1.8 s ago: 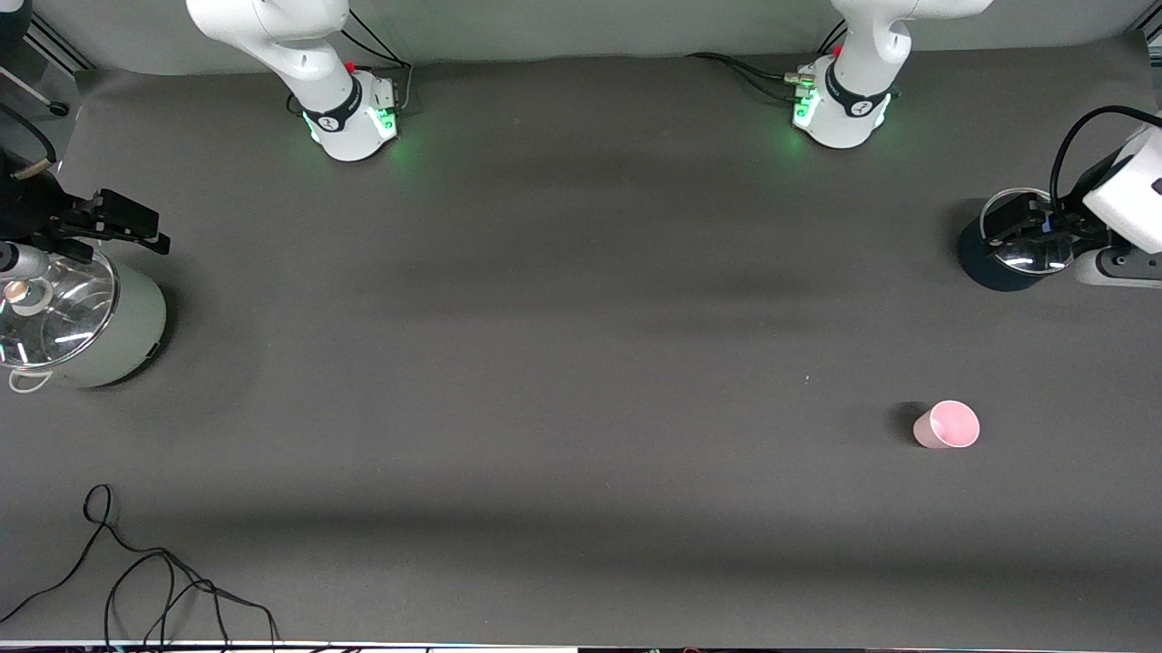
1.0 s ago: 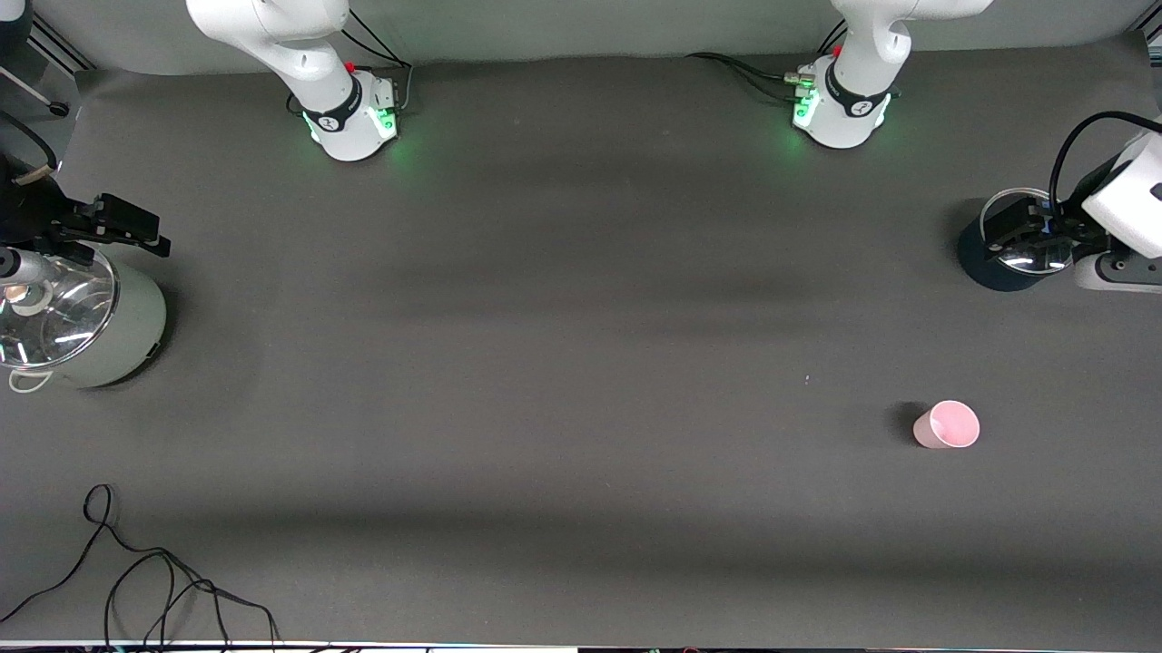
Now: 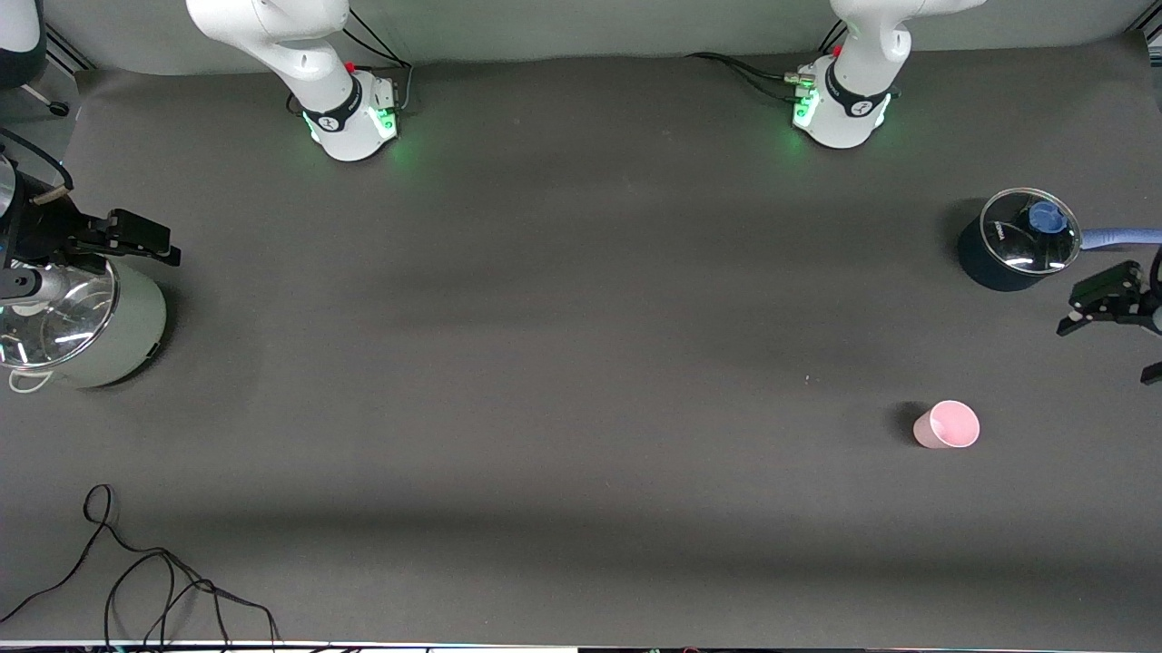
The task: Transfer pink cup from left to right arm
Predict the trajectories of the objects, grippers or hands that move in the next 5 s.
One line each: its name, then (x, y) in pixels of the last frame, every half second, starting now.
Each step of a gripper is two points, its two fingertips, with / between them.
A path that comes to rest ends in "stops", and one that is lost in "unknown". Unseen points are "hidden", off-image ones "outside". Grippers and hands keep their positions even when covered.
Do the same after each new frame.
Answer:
robot's left gripper: (1061, 330)/(1139, 375) (1080, 361)/(1133, 419) (1029, 386)/(1058, 443) (998, 375)/(1018, 428) (962, 372)/(980, 421) (962, 380)/(985, 428) (962, 390)/(988, 437) (946, 408)/(973, 455) (927, 414)/(952, 461) (931, 413)/(956, 460) (927, 415)/(948, 454)

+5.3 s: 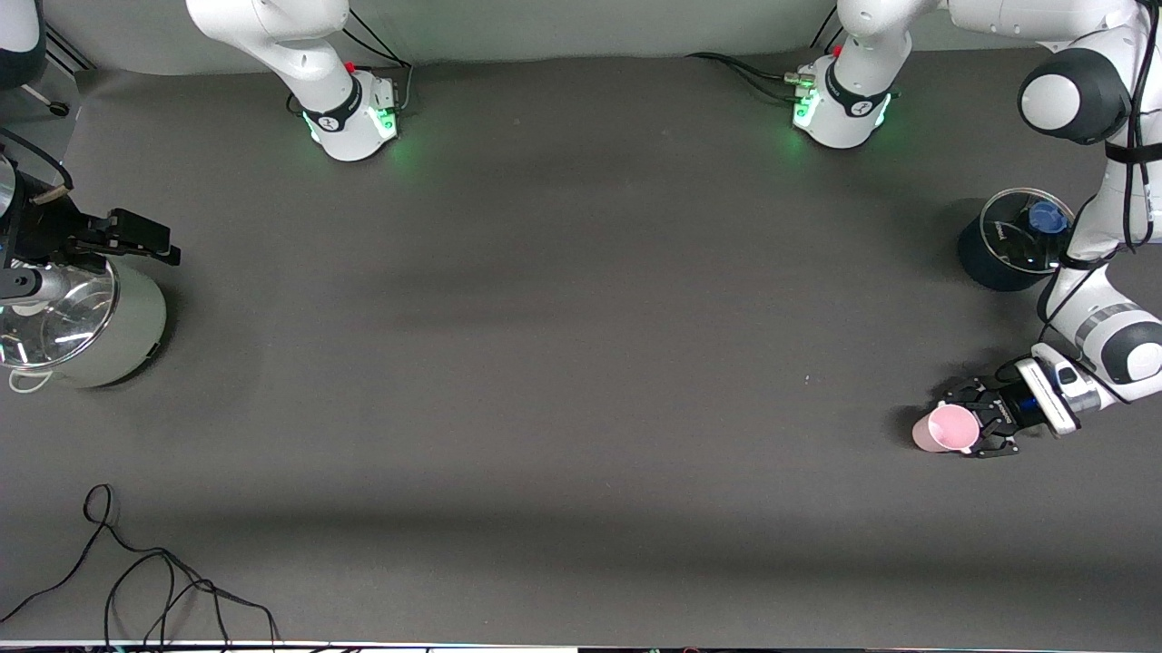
pink cup: (946, 428) (949, 434) (938, 465) (900, 496) (786, 499) (653, 422) (561, 357) (543, 343) stops
robot's left gripper: (927, 419)/(943, 450) (926, 421)/(942, 453) (914, 436)/(929, 473) (883, 486)/(905, 528) (762, 474)/(786, 519) (626, 404)/(656, 445) (542, 335)/(569, 372) stops
robot's right gripper: (107, 266)/(175, 259) (107, 266)/(175, 259) (107, 266)/(176, 259) (107, 266)/(176, 259) (107, 266)/(175, 259) (108, 265)/(176, 257) (114, 263)/(182, 255) (188, 250)/(250, 252) (297, 248)/(343, 286) (394, 266)/(414, 323) (473, 245)/(505, 295)

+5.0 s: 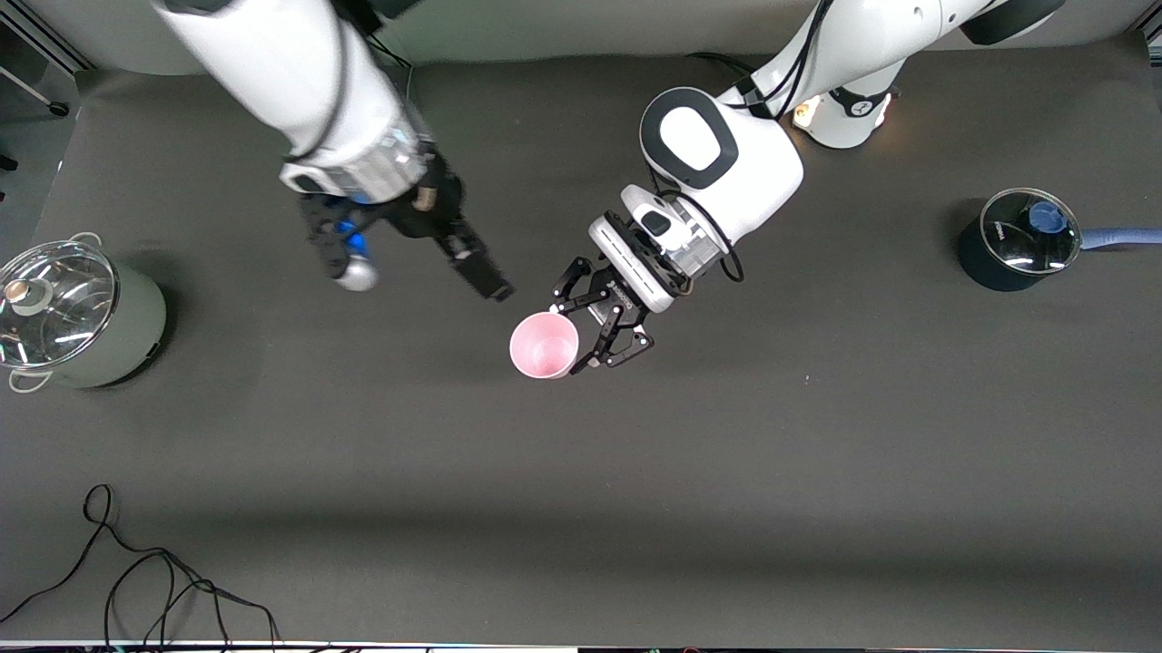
pink cup: (545, 345) (545, 345) (545, 345) (545, 345) (545, 345) (536, 352) (535, 355) (490, 350) (416, 340) (301, 325) (276, 333)
robot's left gripper: (541, 335)/(568, 370) (541, 335)/(569, 370) (541, 335)/(569, 370) (541, 334)/(568, 370) (541, 334)/(568, 370) (545, 339)/(572, 373) (544, 337)/(572, 373) (542, 325)/(584, 378) (577, 357)/(623, 409) (684, 387)/(719, 444) (773, 366)/(796, 424)
robot's right gripper: (473, 245)/(505, 295) (500, 262)/(538, 309) (490, 281)/(525, 330) (500, 307)/(534, 356) (512, 323)/(531, 351) (519, 335)/(521, 338) (518, 338)/(520, 340) (490, 345)/(492, 347) (394, 334)/(396, 335) (268, 325)/(271, 326) (223, 333)/(226, 333)

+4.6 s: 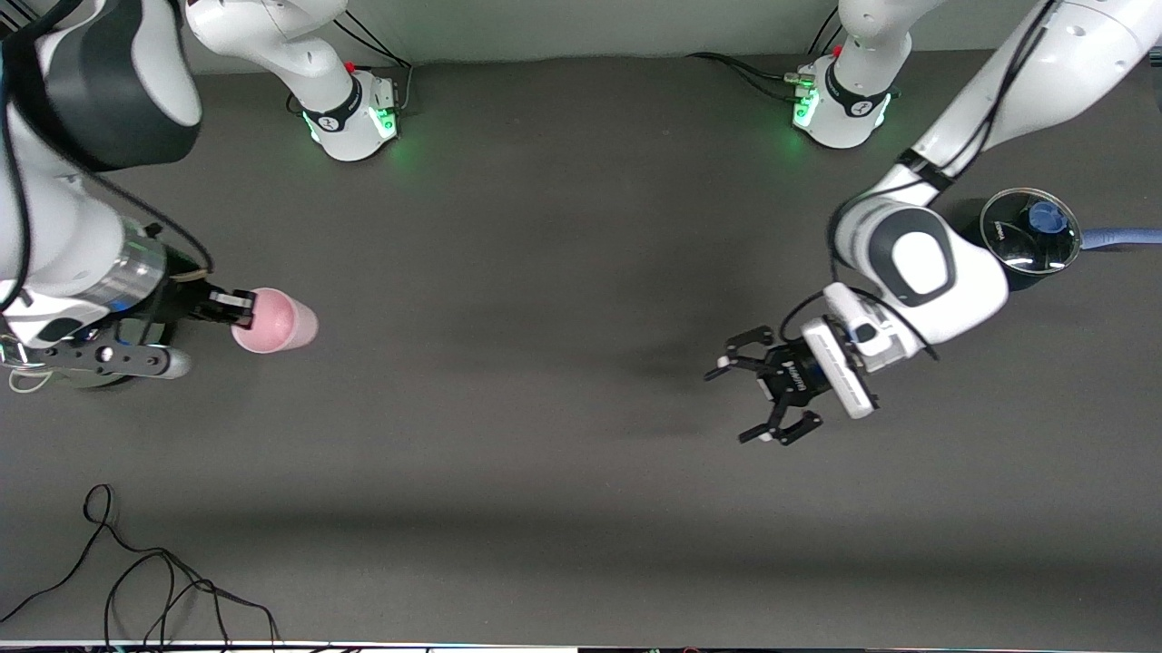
pink cup: (274, 321) (277, 337) (283, 352) (307, 362) (313, 371) stops
robot's left gripper: (704, 382)/(736, 439) (792, 360)/(811, 418) (863, 335)/(878, 389) (920, 317)/(959, 359) (958, 294)/(1020, 324) (996, 276)/(1073, 283) (1010, 263)/(1093, 266) (1004, 262)/(1088, 266) (990, 262)/(1076, 266) stops
robot's right gripper: (247, 322)/(250, 322) (226, 338)/(229, 338) (260, 351)/(262, 351) (285, 363)/(287, 363) (294, 377)/(296, 377) (282, 377)/(307, 379) (248, 346)/(299, 350) (183, 289)/(244, 290) (123, 260)/(192, 263) stops

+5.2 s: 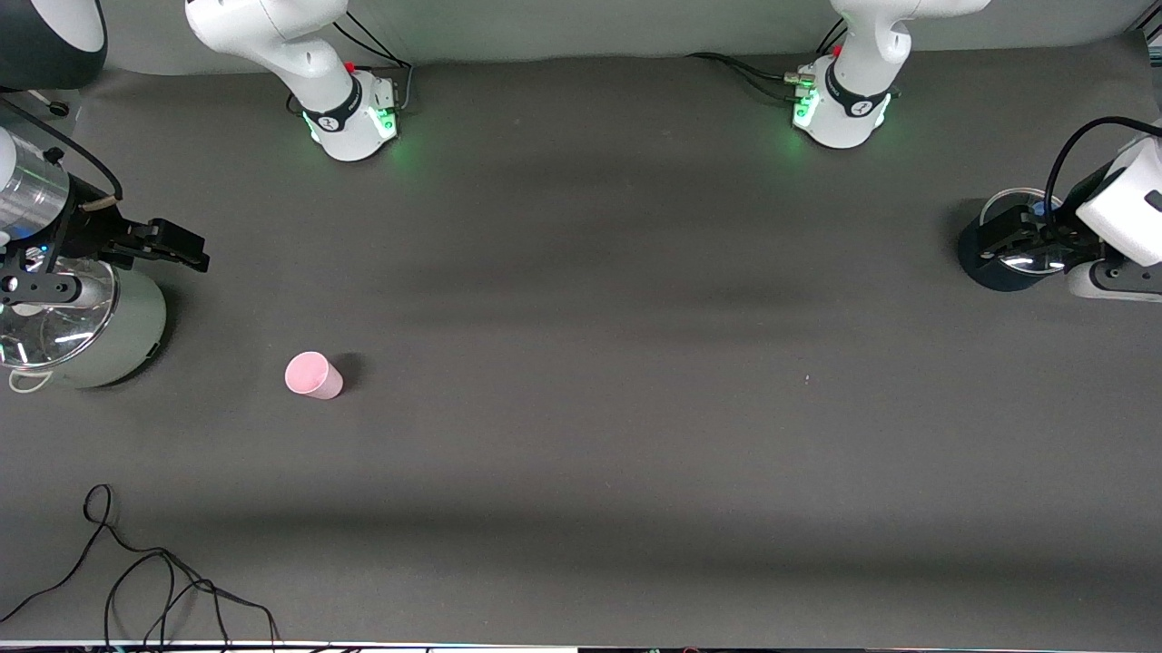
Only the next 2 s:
robot's right gripper: (134, 262)/(203, 265) (123, 263)/(192, 266) (105, 266)/(178, 265) (91, 272)/(166, 269) (108, 276)/(181, 276)

